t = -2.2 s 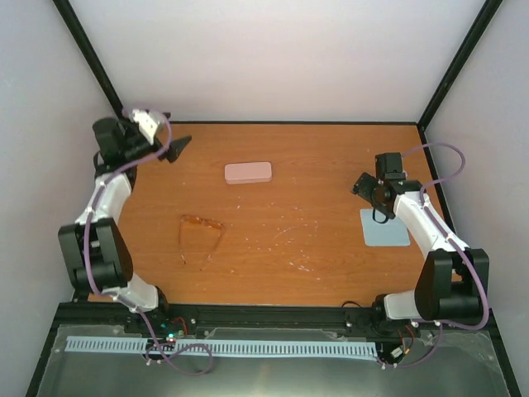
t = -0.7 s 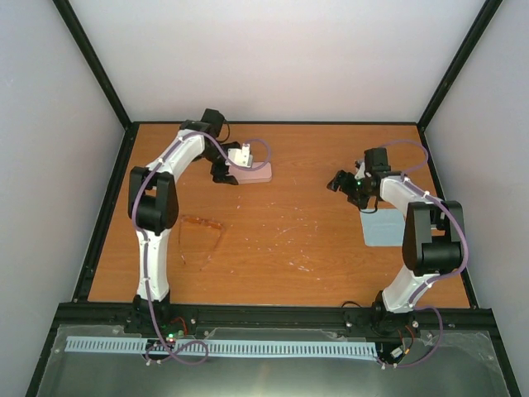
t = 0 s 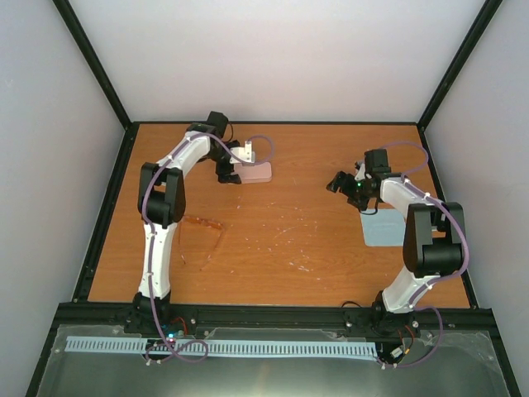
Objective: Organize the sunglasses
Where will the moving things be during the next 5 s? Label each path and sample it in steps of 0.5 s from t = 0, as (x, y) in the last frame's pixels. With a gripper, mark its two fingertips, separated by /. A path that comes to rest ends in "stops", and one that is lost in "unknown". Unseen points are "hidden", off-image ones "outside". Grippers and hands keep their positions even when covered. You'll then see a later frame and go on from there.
pink glasses case: (248, 173) (248, 173) (248, 173) (248, 173) (248, 173) (248, 173) (248, 173) (258, 164) (269, 148) (271, 142) (271, 140)
robot's left gripper: (241, 159)/(240, 183) (241, 159)/(241, 182) (242, 165)/(240, 183) (242, 169)/(241, 181) (243, 165)/(242, 185) (240, 162)/(240, 184) (237, 166)/(237, 184) (242, 172)/(242, 187) (263, 151)/(261, 157) stops
robot's right gripper: (328, 187)/(348, 200) (328, 188)/(348, 201) (328, 189)/(348, 202) (328, 189)/(347, 202) (327, 189)/(347, 202) (327, 188)/(346, 202) (327, 189)/(345, 203) (321, 183)/(336, 194) (295, 154)/(314, 151) (272, 146)/(292, 139) (269, 138)/(285, 133)

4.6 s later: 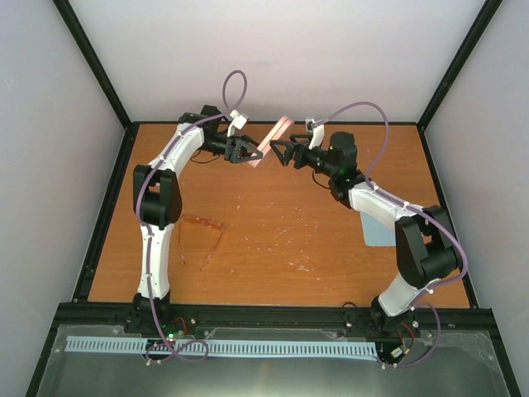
robot's left gripper: (266, 153)/(263, 156) (267, 152)/(263, 155) (268, 147)/(262, 152) (268, 144)/(263, 154) (268, 143)/(266, 155) (258, 138)/(258, 151) (258, 141)/(257, 153) (250, 136)/(251, 150) (251, 142)/(251, 154) (259, 145)/(259, 151) (263, 150)/(263, 151)
robot's right gripper: (271, 143)/(291, 136) (269, 139)/(282, 134) (272, 136)/(280, 133) (270, 140)/(279, 137) (272, 141)/(281, 138) (276, 147)/(285, 144) (277, 143)/(286, 140) (277, 146)/(286, 143) (277, 143)/(287, 140) stops

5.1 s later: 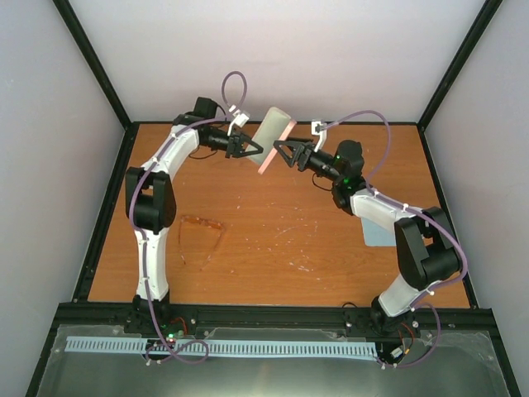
pink glasses case: (272, 140) (279, 163) (280, 197) (278, 194) stops
light blue cleaning cloth: (384, 227) (384, 227) (384, 227) (384, 227) (384, 227) (384, 227) (384, 227) (384, 227) (384, 227) (365, 238) (365, 239)
robot's left gripper: (262, 149)/(262, 151) (263, 158)/(264, 161) (267, 183)/(267, 185) (265, 178)/(265, 181) (265, 173)/(265, 185) (267, 158)/(271, 178) (267, 120)/(278, 141) (259, 122)/(272, 141) (260, 126)/(272, 145) (259, 128)/(271, 147) (262, 139)/(273, 157)
robot's right gripper: (276, 143)/(284, 140) (348, 158)/(369, 164) (348, 172)/(369, 178) (346, 178)/(369, 184) (345, 178)/(371, 185) (374, 183)/(389, 192) (371, 229)/(371, 229) (371, 236)/(372, 236) (368, 237)/(369, 238) (349, 247)/(350, 247) (332, 256)/(333, 256)

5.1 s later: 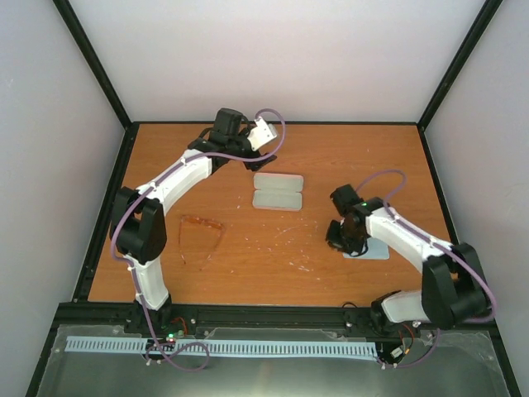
robot's left gripper: (267, 140)/(277, 158) (302, 152)/(309, 169) (305, 165)/(311, 181) (305, 167)/(312, 182) (305, 167)/(312, 182) (307, 168)/(314, 183) (314, 180)/(320, 194) (333, 208)/(337, 221) (338, 210)/(342, 221) (341, 215)/(344, 226) (343, 218)/(346, 227)
robot's right gripper: (333, 245)/(339, 247) (378, 224)/(387, 229) (375, 217)/(385, 220) (377, 220)/(387, 222) (378, 221)/(386, 223) (380, 222)/(385, 223) (380, 224)/(380, 224) (380, 223)/(381, 224) stops

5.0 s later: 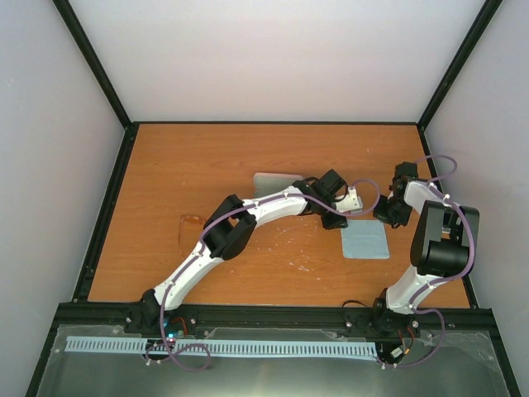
light blue cleaning cloth: (365, 239) (365, 239) (365, 239) (364, 239) (356, 233) (346, 225) (342, 223) stops
robot's left gripper: (343, 218)/(346, 228) (344, 221)/(345, 224) (346, 224)/(346, 224) (345, 223)/(345, 223) (336, 216)/(336, 216) (325, 209)/(325, 209) (322, 206)/(322, 206) (322, 205)/(322, 205) (322, 205)/(322, 205) (322, 203)/(322, 203) (324, 200)/(324, 200)
robot's right gripper: (382, 220)/(383, 220) (380, 220)/(385, 222) (379, 219)/(390, 224) (377, 222)/(387, 225) (373, 214)/(388, 219) (362, 203)/(375, 208) (355, 206)/(367, 209) (350, 205)/(359, 205) (357, 206)/(358, 206) (356, 206)/(357, 206) (358, 202)/(359, 202)

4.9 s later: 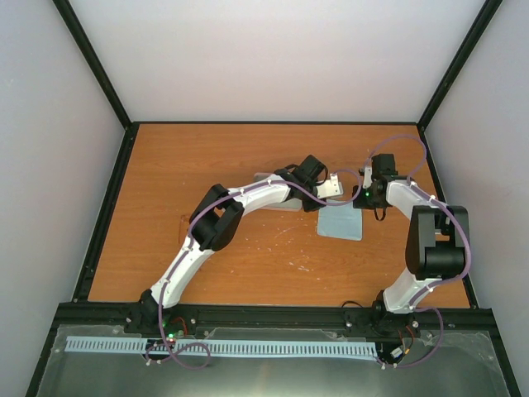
robot's left gripper: (324, 201)/(324, 201) (324, 196)/(324, 196) (319, 209)/(319, 209) (322, 215)/(322, 215) (320, 223)/(320, 223) (319, 224)/(319, 225) (315, 227)/(316, 232) (311, 216)/(316, 232) (317, 196)/(319, 201) (315, 204)/(317, 210) (315, 204)/(317, 211)
robot's right gripper: (358, 202)/(359, 202) (359, 205)/(359, 205) (357, 211)/(358, 211) (358, 216)/(359, 216) (358, 220)/(358, 220) (356, 225)/(357, 225) (355, 223)/(361, 224) (354, 211)/(365, 214) (351, 212)/(362, 214) (350, 213)/(360, 215) (350, 217)/(361, 220)

